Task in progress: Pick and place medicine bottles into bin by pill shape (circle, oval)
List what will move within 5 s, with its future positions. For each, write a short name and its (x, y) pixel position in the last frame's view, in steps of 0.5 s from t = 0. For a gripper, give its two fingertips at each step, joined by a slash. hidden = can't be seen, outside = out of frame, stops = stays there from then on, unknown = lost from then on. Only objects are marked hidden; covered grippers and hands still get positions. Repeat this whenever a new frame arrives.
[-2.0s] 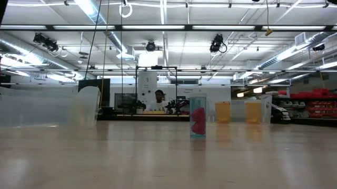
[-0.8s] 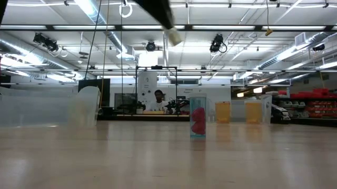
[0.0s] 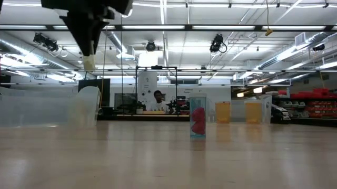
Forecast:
pale yellow pill bottle: (88, 56) (50, 83) (54, 97) (58, 110) stops
robot's left gripper: (91, 54)/(86, 55) (53, 79)/(52, 79) (57, 105)/(58, 104) (58, 108)/(60, 108) (63, 98)/(65, 97) (108, 69)/(110, 65) (142, 75)/(143, 70) (162, 96)/(165, 91) (187, 100)/(193, 94) (205, 92)/(209, 87) (206, 102)/(207, 102)

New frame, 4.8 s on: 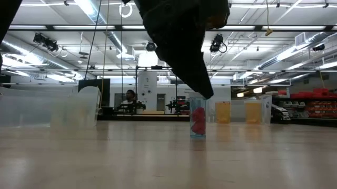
blue bottle with red pills: (198, 115) (198, 115) (194, 114) (166, 105) (109, 87) (53, 70) (42, 87) (32, 105) (29, 109) stops
robot's left gripper: (206, 99)/(207, 97) (205, 103)/(206, 104) (205, 103)/(205, 104) (178, 99)/(176, 98) (105, 89)/(99, 88) (66, 69)/(55, 70) (49, 59)/(45, 60) (41, 91)/(42, 92) (37, 100)/(40, 100) (35, 100)/(40, 101) (40, 85)/(45, 85)

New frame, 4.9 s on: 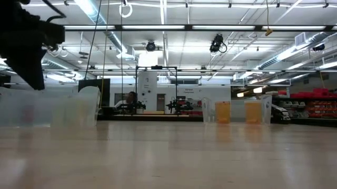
robot's left gripper: (38, 89)/(42, 90) (87, 61)/(88, 54) outside outside (111, 42)/(110, 41) (90, 29)/(90, 29) (83, 48)/(83, 48) (83, 55)/(82, 55) (83, 53)/(83, 52) stops
robot's right gripper: outside outside outside outside/(271, 5) (285, 15)/(269, 28) (279, 21)/(267, 32) (278, 29)/(269, 37) (277, 48)/(270, 54) stops

